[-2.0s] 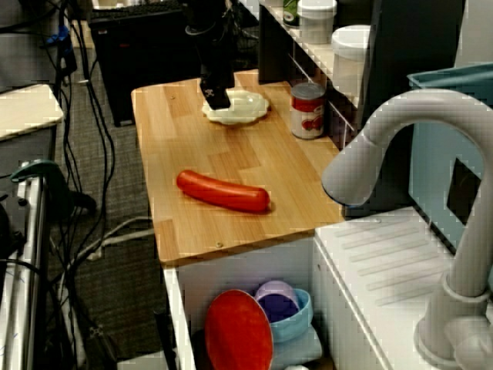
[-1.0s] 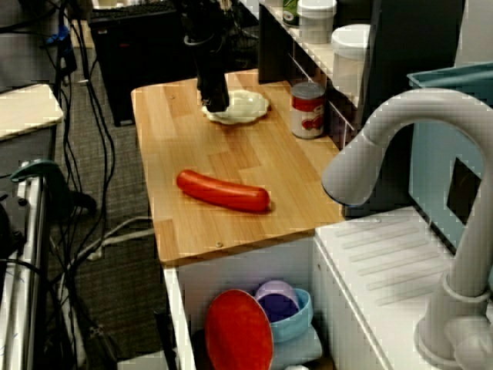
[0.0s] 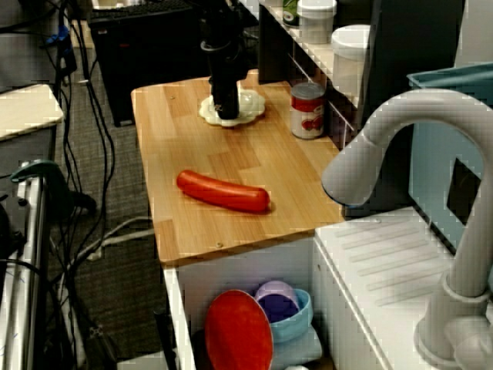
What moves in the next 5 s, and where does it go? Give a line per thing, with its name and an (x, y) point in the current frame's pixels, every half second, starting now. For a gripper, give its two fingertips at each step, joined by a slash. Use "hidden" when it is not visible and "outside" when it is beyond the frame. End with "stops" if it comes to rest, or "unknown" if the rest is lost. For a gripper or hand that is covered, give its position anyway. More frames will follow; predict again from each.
cream scalloped plate: (232, 107) (232, 117) (233, 127) (240, 141) (247, 152) stops
black robot gripper: (228, 119)/(232, 111) (229, 128)/(233, 120) (231, 138)/(234, 130) (236, 153)/(240, 144) (240, 164)/(246, 153) (238, 161)/(247, 145) (227, 135)/(240, 116) (206, 91)/(220, 82) (199, 90)/(210, 78) (205, 97)/(219, 86) (220, 96)/(238, 88)

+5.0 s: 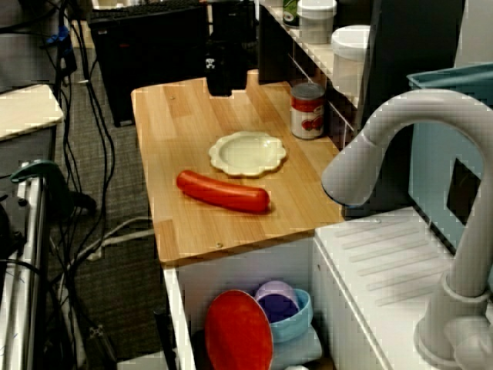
black robot gripper: (220, 96)/(238, 88) (217, 115)/(238, 104) (214, 117)/(237, 100) (219, 113)/(240, 98) (223, 110)/(244, 96) (211, 126)/(232, 106) (199, 142)/(219, 116) (187, 157)/(207, 127) (191, 172)/(211, 141) (198, 186)/(218, 155) (200, 195)/(219, 164)

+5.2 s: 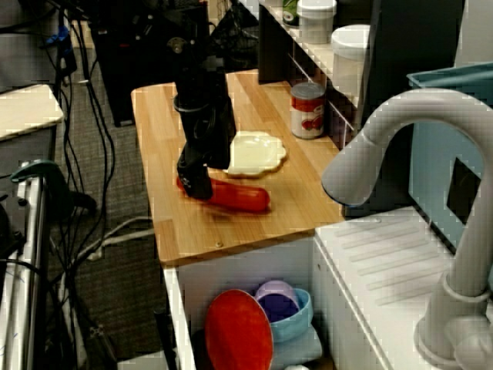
red toy sausage: (223, 193) (223, 193) (223, 193) (224, 191) (221, 187) (212, 173) (211, 141) (223, 136) (230, 140) (233, 143) (233, 143)
black robot gripper: (201, 198)/(220, 167) (200, 199)/(219, 169) (201, 203)/(219, 173) (204, 203)/(219, 176) (202, 199)/(214, 175) (194, 184)/(205, 162) (192, 153)/(203, 133) (207, 148)/(216, 128) (215, 153)/(225, 131) (218, 156)/(228, 133) (208, 146)/(222, 122)

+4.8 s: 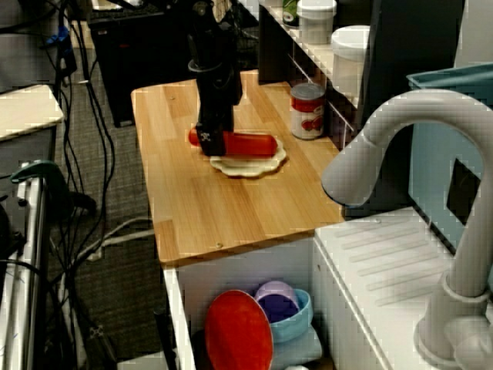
cream scalloped plate: (247, 153) (247, 153) (247, 153) (247, 153) (247, 153) (247, 153) (247, 156) (248, 161) (251, 173) (256, 182) (260, 187)
red toy sausage: (233, 143) (233, 143) (233, 143) (233, 143) (233, 143) (233, 143) (234, 144) (236, 147) (235, 159) (237, 171) (241, 176)
black robot gripper: (213, 155)/(226, 129) (201, 132)/(214, 112) (204, 103)/(215, 84) (217, 114)/(222, 94) (226, 131)/(229, 113) (231, 121)/(233, 109) (231, 125)/(233, 112) (232, 138)/(234, 125) (228, 151)/(231, 137) (225, 161)/(229, 147) (225, 166)/(229, 151)

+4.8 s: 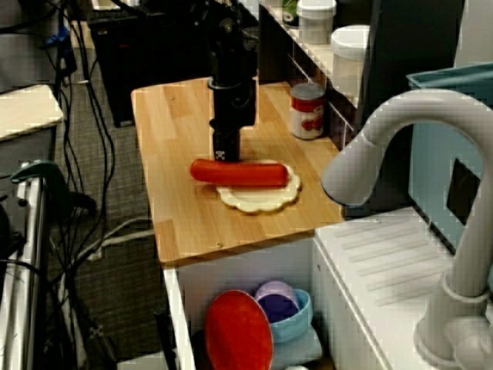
black robot gripper: (226, 164)/(230, 150) (224, 169)/(229, 153) (223, 162)/(228, 147) (212, 154)/(220, 137) (203, 149)/(215, 130) (197, 142)/(212, 124) (196, 147)/(213, 129) (202, 150)/(219, 130) (208, 154)/(220, 133) (211, 160)/(213, 140) (214, 167)/(205, 146)

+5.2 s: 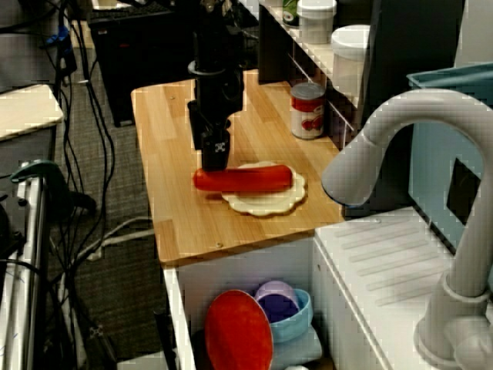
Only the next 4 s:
red toy sausage: (243, 180) (243, 179) (243, 179) (243, 179) (243, 179) (242, 179) (235, 181) (227, 178) (223, 167)
black robot gripper: (216, 170)/(203, 149) (217, 170)/(204, 149) (220, 170)/(207, 150) (228, 171)/(216, 151) (236, 183)/(223, 161) (238, 201)/(223, 171) (234, 201)/(225, 176) (225, 197)/(216, 172) (220, 187)/(212, 162)

